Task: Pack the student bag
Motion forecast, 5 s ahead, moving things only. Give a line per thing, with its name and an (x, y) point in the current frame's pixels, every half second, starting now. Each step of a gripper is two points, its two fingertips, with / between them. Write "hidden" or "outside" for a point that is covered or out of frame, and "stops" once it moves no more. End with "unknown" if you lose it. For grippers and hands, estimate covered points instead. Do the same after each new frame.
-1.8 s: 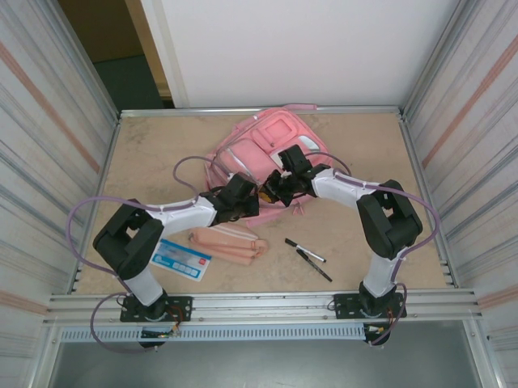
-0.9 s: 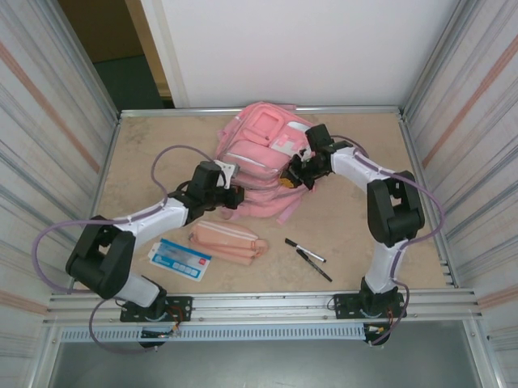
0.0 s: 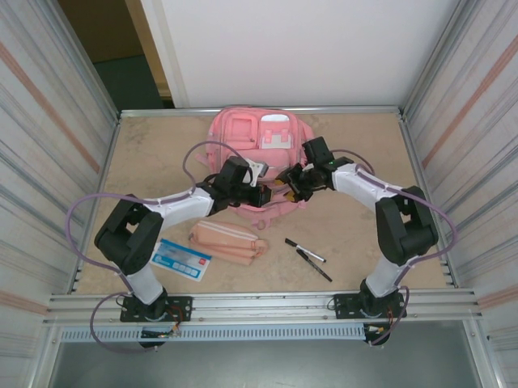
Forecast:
pink backpack: (261, 162) (261, 162) (261, 160) (261, 158) (261, 158) (260, 155) (258, 152) (256, 150) (253, 150) (250, 154) (250, 154)
robot's left gripper: (273, 191)/(273, 191) (265, 194)/(265, 194) (251, 194)/(251, 194) (260, 190)/(268, 193) (262, 190)/(271, 193) (257, 192)/(267, 194) (253, 188)/(263, 190) (247, 177)/(257, 178) (246, 179)/(258, 177) (241, 178)/(253, 174) (242, 176)/(248, 174)
robot's right gripper: (276, 183)/(283, 194) (278, 191)/(279, 192) (288, 176)/(291, 183) (283, 175)/(290, 185) (277, 179)/(285, 190) (278, 175)/(278, 176) (275, 172)/(277, 176) (269, 153)/(269, 154) (266, 152)/(267, 153) (259, 150)/(260, 151) (260, 151)/(260, 152)

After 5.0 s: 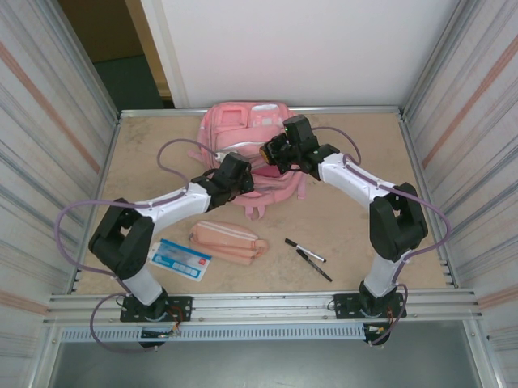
robot's left gripper: (242, 176)/(248, 174) (241, 175)/(242, 175) (226, 175)/(226, 175) (259, 180)/(259, 180) (276, 179)/(276, 179) (275, 181)/(275, 181) (232, 170)/(232, 170) (215, 160)/(215, 160) (227, 152)/(241, 158) (254, 150)/(272, 170) (267, 160)/(267, 161)
robot's right gripper: (260, 151)/(260, 152) (259, 153)/(259, 154) (268, 154)/(268, 155) (288, 145)/(293, 156) (290, 166)/(297, 180) (274, 176)/(275, 178) (276, 177)/(277, 178) (263, 179)/(268, 186) (274, 175)/(285, 183) (320, 151)/(346, 163) (326, 160)/(346, 176)

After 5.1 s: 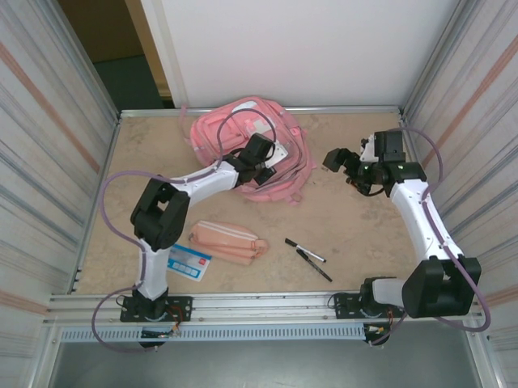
peach pencil case: (227, 242) (227, 242) (227, 242) (227, 242) (227, 242) (227, 242) (234, 235) stops
robot's left gripper: (266, 159)/(266, 159) (251, 130)/(251, 130) (251, 137)/(255, 141) (222, 176)/(234, 179) (196, 233)/(211, 228) (191, 224)/(203, 214) (196, 223)/(208, 212) (212, 226)/(223, 217) (212, 225)/(214, 223) stops
robot's right gripper: (324, 162)/(344, 179) (308, 170)/(329, 183) (278, 199)/(299, 206) (252, 236)/(270, 232) (233, 265)/(246, 245) (226, 267)/(234, 244) (234, 257)/(240, 246) (233, 252)/(240, 244) (231, 244)/(247, 233) (241, 242)/(259, 240) (240, 241)/(254, 248)

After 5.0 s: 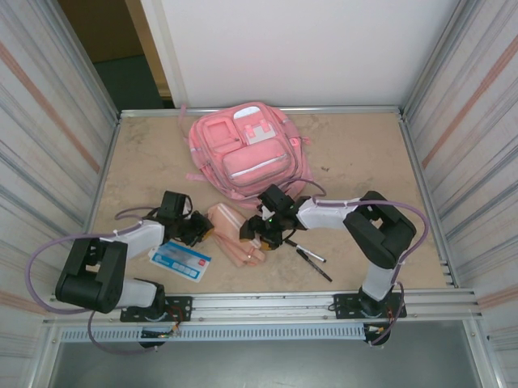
pink backpack: (249, 155) (249, 155) (249, 155) (249, 155) (249, 155) (252, 162) (256, 169) (262, 174) (266, 178) (268, 182) (270, 184)
peach pencil case: (236, 235) (230, 241) (262, 187) (342, 155) (344, 163) (328, 178) (304, 182) (279, 176) (265, 173) (267, 173) (270, 173)
robot's left gripper: (211, 228)/(213, 226) (209, 236)/(215, 228) (219, 180)/(232, 185) (258, 164)/(267, 178) (268, 171)/(269, 173) (270, 157)/(271, 158) (270, 137)/(271, 137) stops
robot's right gripper: (240, 241)/(254, 248) (234, 249)/(238, 250) (263, 198)/(264, 198) (334, 164)/(335, 165) (338, 173)/(338, 174) (334, 186)/(334, 186) (288, 188)/(288, 188) (266, 170)/(267, 173) (270, 171)/(277, 178) (272, 185)/(284, 185) (252, 203)/(266, 195)

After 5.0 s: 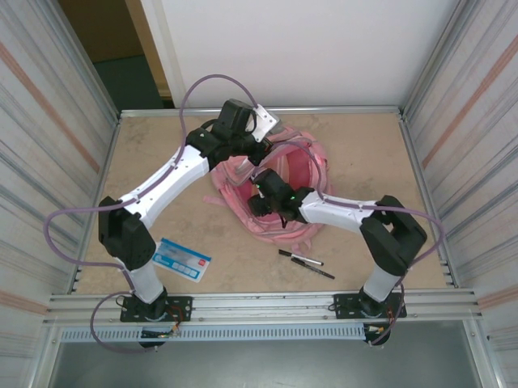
pink backpack: (270, 184) (268, 177) (268, 176) (266, 174) (263, 176) (258, 173) (251, 167) stops
peach pencil case: (270, 173) (266, 167) (265, 165) (264, 163) (263, 164) hidden hidden hidden hidden hidden hidden
blue and white stationery pack: (180, 259) (180, 259) (180, 259) (180, 259) (180, 259) (180, 259) (180, 259) (180, 259) (180, 259) (180, 259) (204, 228)
robot's left gripper: (271, 139)/(271, 140) (268, 138)/(269, 139) (270, 141)/(271, 142) (269, 145)/(270, 145) (264, 152)/(264, 152) (264, 157)/(264, 157) (244, 169)/(253, 172) (179, 231)/(184, 227) (171, 262)/(173, 260) (175, 261)/(176, 260) (182, 259)/(183, 256)
robot's right gripper: (252, 202)/(266, 195) (277, 186)/(292, 181) (277, 178)/(292, 176) (275, 189)/(289, 186) (283, 175)/(297, 177) (279, 171)/(291, 175) (272, 199)/(287, 193) (217, 236)/(228, 230) (204, 261)/(214, 257) (198, 264)/(208, 262) (200, 265)/(200, 265)

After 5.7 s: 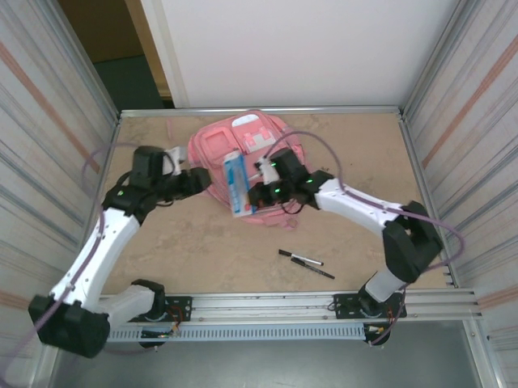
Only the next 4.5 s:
pink backpack: (250, 166) (250, 166) (246, 157) (248, 161) (250, 165) (244, 166) (247, 178) stops
blue and white stationery pack: (239, 183) (328, 155) (333, 166) (296, 174) (259, 183) (243, 177) (249, 197) (249, 197) (247, 197) (244, 196)
robot's left gripper: (197, 179)/(210, 174) (266, 177)/(276, 190) (267, 177)/(267, 177) (264, 149)/(264, 149) (272, 144)/(272, 144) (266, 141)/(266, 141) (271, 150)/(271, 150) stops
robot's right gripper: (245, 200)/(245, 200) (324, 173)/(324, 173) (330, 184)/(330, 184) (306, 199)/(306, 199) (263, 196)/(263, 196) (250, 182)/(255, 185) (270, 187)/(278, 194) (267, 209)/(276, 218) (265, 209)/(269, 214) (262, 194)/(262, 194)

